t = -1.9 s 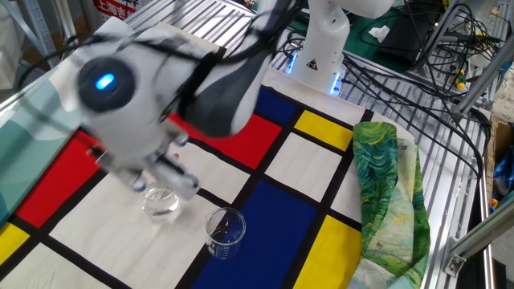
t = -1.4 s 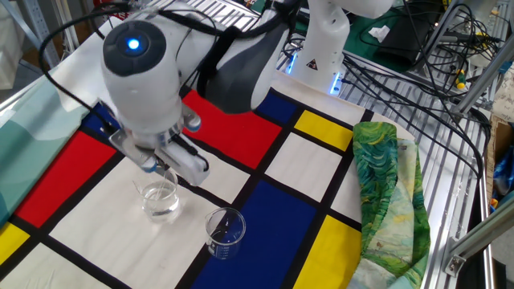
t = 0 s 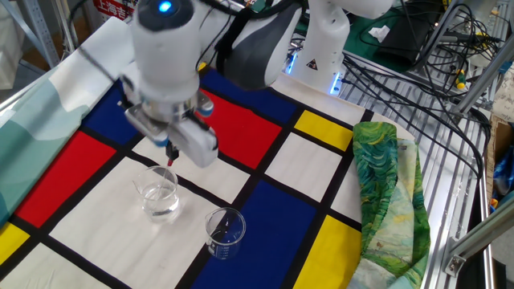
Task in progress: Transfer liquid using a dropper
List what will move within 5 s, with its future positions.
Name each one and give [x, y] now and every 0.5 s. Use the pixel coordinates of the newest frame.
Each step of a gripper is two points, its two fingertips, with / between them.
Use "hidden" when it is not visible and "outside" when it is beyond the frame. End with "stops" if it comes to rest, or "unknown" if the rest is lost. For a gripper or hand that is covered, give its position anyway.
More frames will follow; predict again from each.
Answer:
gripper: [171, 159]/[171, 159] [175, 155]/[175, 155] [178, 153]/[178, 153] [178, 150]/[178, 150] stops

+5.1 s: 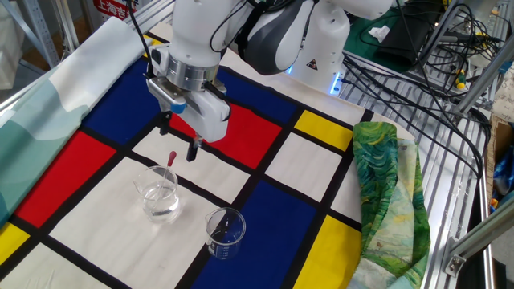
gripper: [178, 148]/[178, 148] [166, 137]/[190, 160] [166, 147]/[190, 169] [165, 149]/[189, 171] [164, 152]/[188, 174] [164, 154]/[189, 175] [164, 154]/[189, 175] [164, 154]/[189, 175] [164, 154]/[189, 175] [164, 154]/[189, 175] [176, 164]/[176, 164]

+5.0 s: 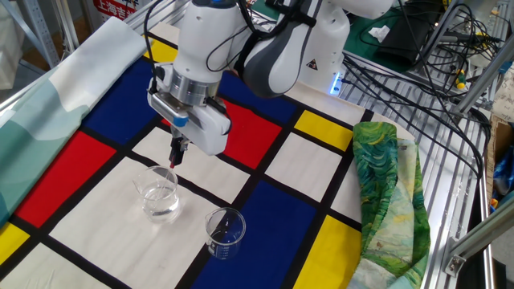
gripper: [176, 164]/[176, 164] [176, 163]/[176, 163] [176, 161]/[176, 162] [176, 161]/[176, 162] [177, 161]/[177, 161] [175, 161]/[176, 162] [174, 163]/[175, 163] [174, 163]/[174, 163] [174, 163]/[174, 163] [174, 163]/[174, 163] [163, 151]/[186, 176]

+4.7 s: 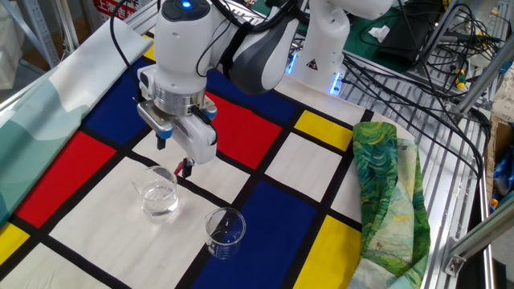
gripper: [174, 163]/[174, 163] [164, 151]/[187, 176] [168, 152]/[190, 178] [166, 155]/[188, 181] [165, 159]/[186, 185] [165, 159]/[186, 185] [165, 159]/[186, 185] [174, 175]/[174, 175] stops

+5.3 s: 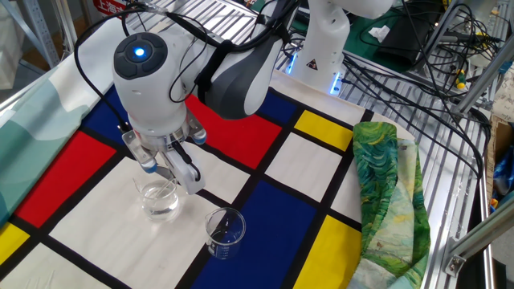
gripper: [176, 174]/[176, 174] [176, 175]/[176, 175] [176, 175]/[176, 175] [176, 175]/[176, 175] [166, 162]/[187, 191] [170, 165]/[190, 193] [170, 165]/[191, 193] [170, 165]/[191, 193] [170, 165]/[191, 193] [170, 165]/[191, 193] [177, 174]/[178, 175]

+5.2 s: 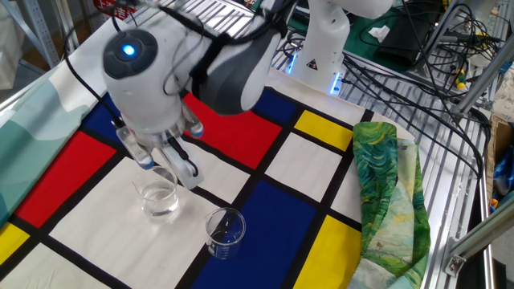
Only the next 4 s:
glass dropper with red bulb: [161, 178] [161, 171] [164, 164] [174, 159] [185, 153] [196, 149] [208, 151] [215, 160] [221, 176]
gripper: [175, 168]/[176, 170] [172, 155]/[173, 157] [177, 149]/[179, 151] [183, 143]/[185, 145] [197, 136]/[198, 138] [210, 132]/[211, 135] [223, 133]/[225, 136] [231, 141]/[233, 143] [241, 153]/[243, 155]

